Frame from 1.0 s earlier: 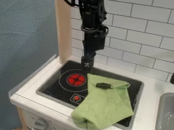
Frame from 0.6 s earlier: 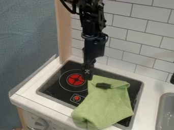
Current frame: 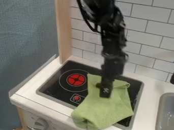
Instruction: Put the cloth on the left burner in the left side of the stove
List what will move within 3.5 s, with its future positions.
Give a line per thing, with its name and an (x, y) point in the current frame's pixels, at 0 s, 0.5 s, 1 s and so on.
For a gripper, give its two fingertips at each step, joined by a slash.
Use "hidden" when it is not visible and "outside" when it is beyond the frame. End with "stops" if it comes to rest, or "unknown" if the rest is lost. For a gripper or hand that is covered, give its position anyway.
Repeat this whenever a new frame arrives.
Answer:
green cloth: (103, 103) (104, 101) (108, 96) (96, 88) (76, 84) (65, 83) (63, 82) (63, 82)
black robot gripper: (105, 97)/(107, 93) (108, 107)/(109, 103) (111, 102)/(113, 99) (99, 92)/(101, 89) (78, 86)/(81, 83) (68, 83)/(71, 80) (67, 80)/(69, 77) (63, 68)/(66, 65)

